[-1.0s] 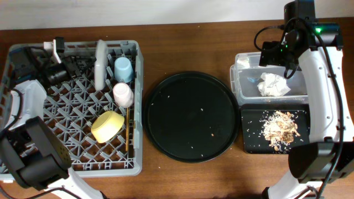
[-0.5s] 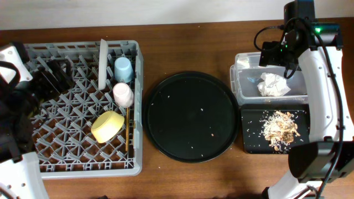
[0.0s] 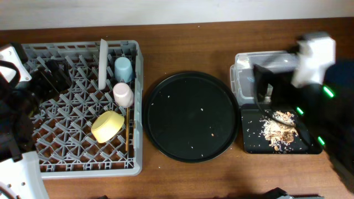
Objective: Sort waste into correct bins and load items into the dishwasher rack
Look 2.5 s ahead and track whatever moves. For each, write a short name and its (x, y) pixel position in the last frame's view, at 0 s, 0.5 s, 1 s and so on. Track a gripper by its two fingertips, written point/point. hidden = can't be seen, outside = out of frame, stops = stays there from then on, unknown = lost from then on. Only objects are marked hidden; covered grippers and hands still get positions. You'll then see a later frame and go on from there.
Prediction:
robot's left gripper: (35, 78)/(66, 63) (36, 78)/(67, 63) (36, 78)/(67, 63) (81, 72)/(114, 70) (83, 114)/(118, 121) (92, 125)/(123, 126)
robot's right gripper: (250, 65)/(292, 59) (259, 113)/(287, 113) (247, 121)/(276, 119) stops

